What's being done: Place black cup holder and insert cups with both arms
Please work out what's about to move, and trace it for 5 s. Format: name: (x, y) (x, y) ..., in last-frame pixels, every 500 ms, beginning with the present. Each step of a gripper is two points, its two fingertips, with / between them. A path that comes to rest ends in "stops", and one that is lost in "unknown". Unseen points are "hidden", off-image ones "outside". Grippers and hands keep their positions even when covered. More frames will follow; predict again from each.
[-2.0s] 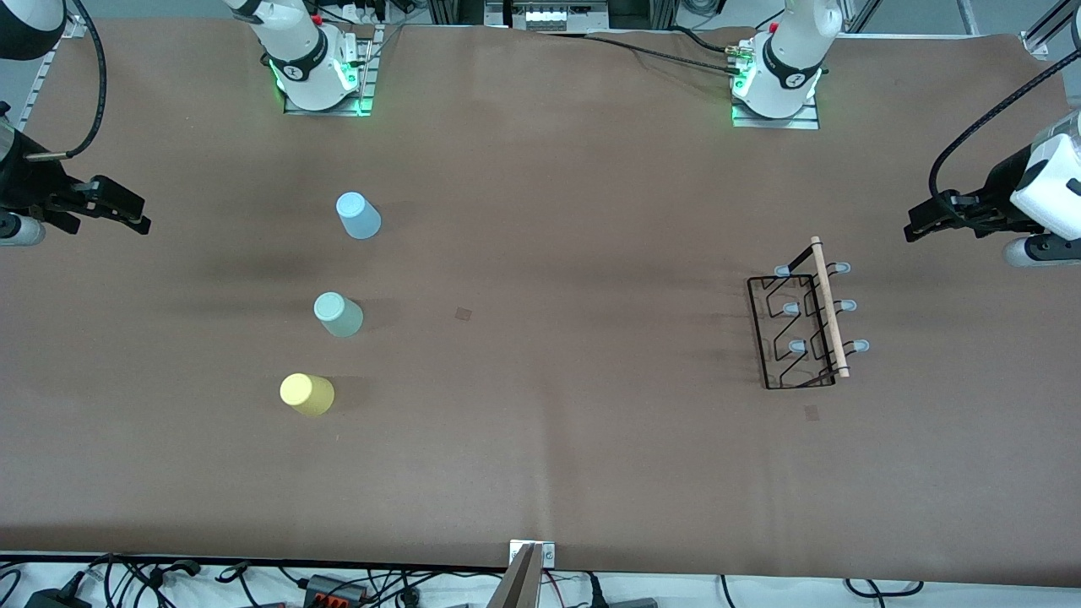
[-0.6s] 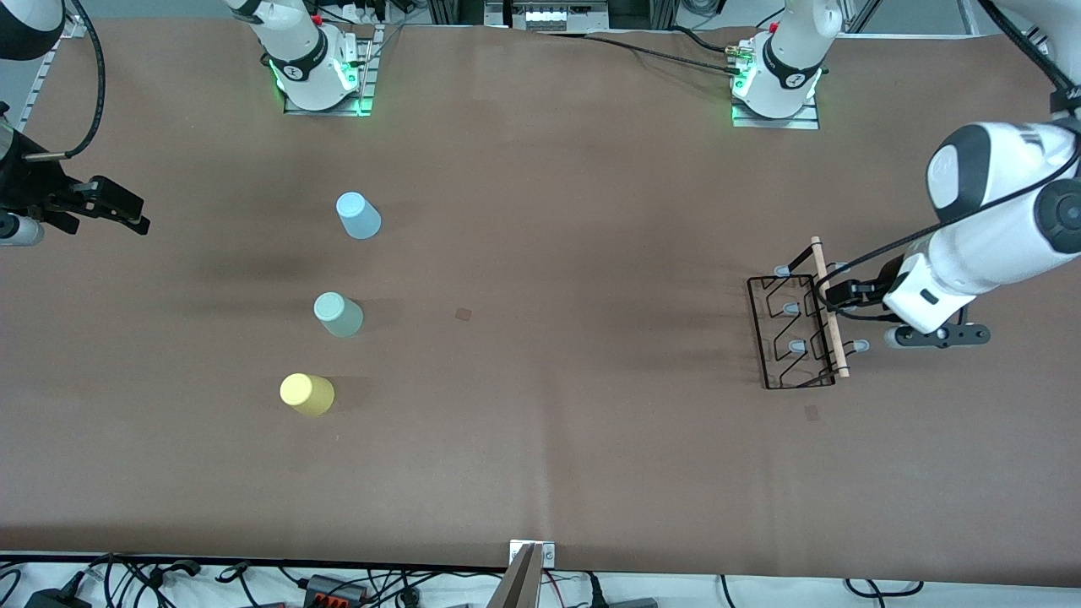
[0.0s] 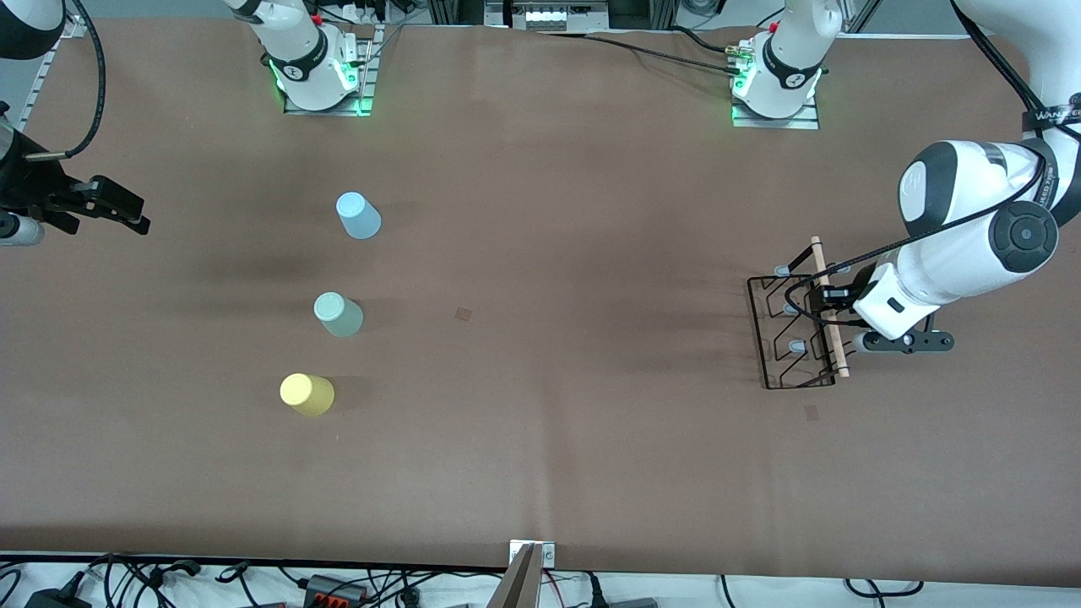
black wire cup holder with wooden handle: (804, 321) (804, 321) (804, 321) (801, 320) (786, 316) (748, 313) (634, 314) (543, 329) (517, 332) (503, 325) (500, 326)
robot's left gripper: (813, 309)/(848, 309) (808, 307)/(840, 307) (810, 307)/(831, 307) (821, 309)/(831, 309) (822, 310)/(830, 309) (760, 292)/(769, 292) (629, 291)/(639, 291) (531, 305)/(540, 306) (495, 308)/(504, 309) (488, 311)/(497, 312) (481, 314)/(499, 315)
robot's right gripper: (79, 229)/(144, 229) (79, 229)/(144, 229) (79, 229)/(144, 229) (78, 229)/(143, 229) (81, 230)/(146, 231) (115, 249)/(176, 249) (221, 299)/(273, 294) (279, 315)/(328, 312) (299, 317)/(344, 316) (307, 310)/(352, 311) (315, 306)/(348, 307)

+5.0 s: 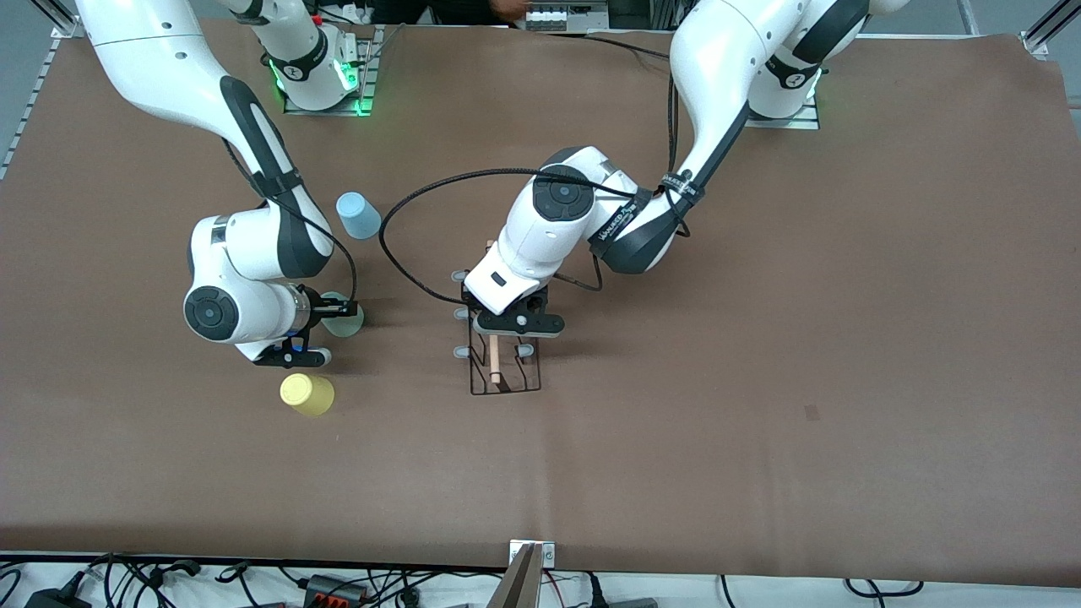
pale green cup: (338, 314) (333, 329) (390, 312) (433, 285) (455, 274) (460, 275) (461, 281) stops
robot's left gripper: (481, 314)/(498, 315) (531, 315)/(589, 321) (729, 335)/(795, 330) (858, 320)/(928, 309) (845, 335)/(907, 323) (919, 279)/(993, 276) (889, 282)/(953, 278) (907, 245)/(975, 241) stops
robot's right gripper: (315, 306)/(348, 307) (310, 319)/(341, 319) (367, 295)/(403, 295) (409, 266)/(445, 266) (430, 256)/(465, 255) (435, 257)/(469, 256) (438, 265)/(472, 264) (430, 270)/(476, 273) (334, 316)/(387, 326) (251, 395)/(301, 405) (260, 396)/(308, 401)

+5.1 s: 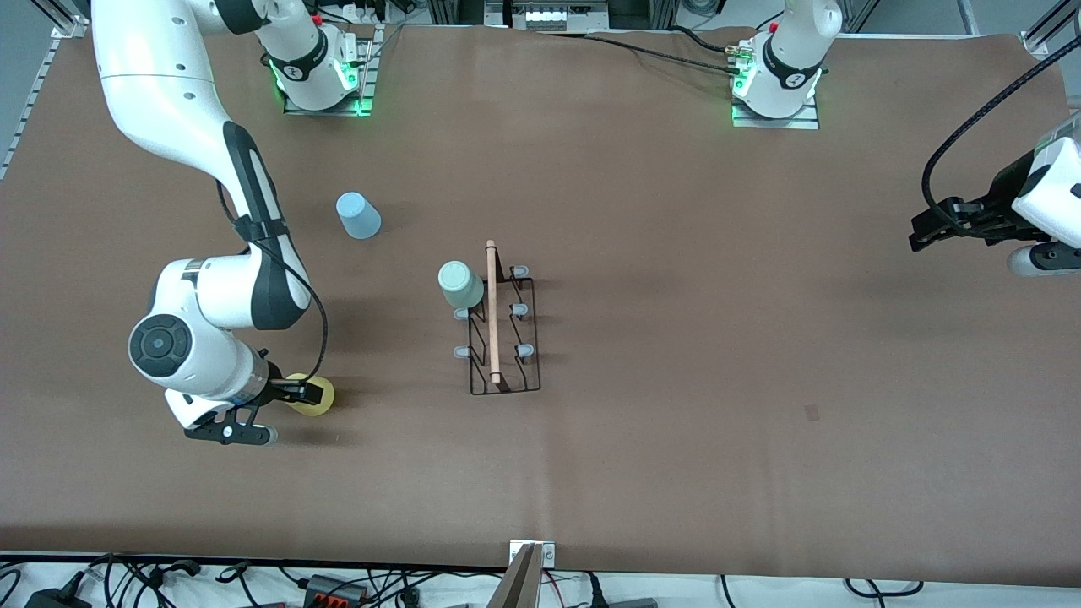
yellow cup: (307, 393) (307, 393) (309, 393) (353, 380) (398, 368) (424, 362) (441, 361) (454, 360) (462, 360) stops
robot's right gripper: (263, 394)/(311, 399) (271, 389)/(318, 394) (282, 390)/(313, 394) (287, 381)/(323, 381) (363, 359)/(400, 354) (425, 352)/(461, 347) (422, 357)/(458, 351) (427, 355)/(463, 349) (429, 362)/(468, 356) (398, 360)/(451, 356) (280, 356)/(342, 357)

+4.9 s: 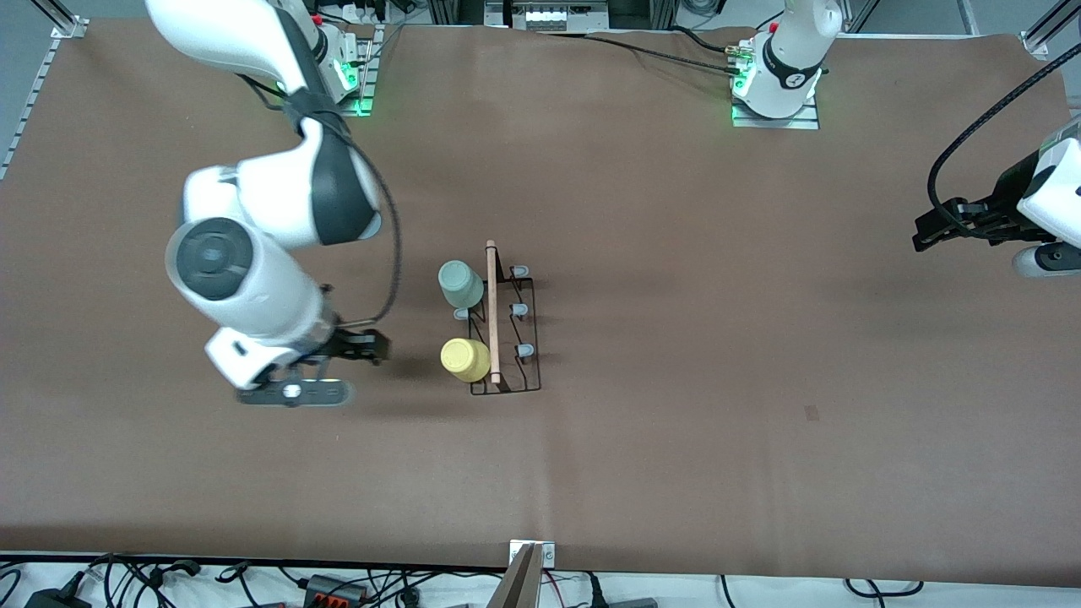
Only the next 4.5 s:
robot's right gripper: (316, 359)/(375, 359) (204, 356)/(267, 358) (111, 339)/(170, 344) (31, 283)/(99, 286) (46, 263)/(113, 265) (74, 233)/(138, 234) stops

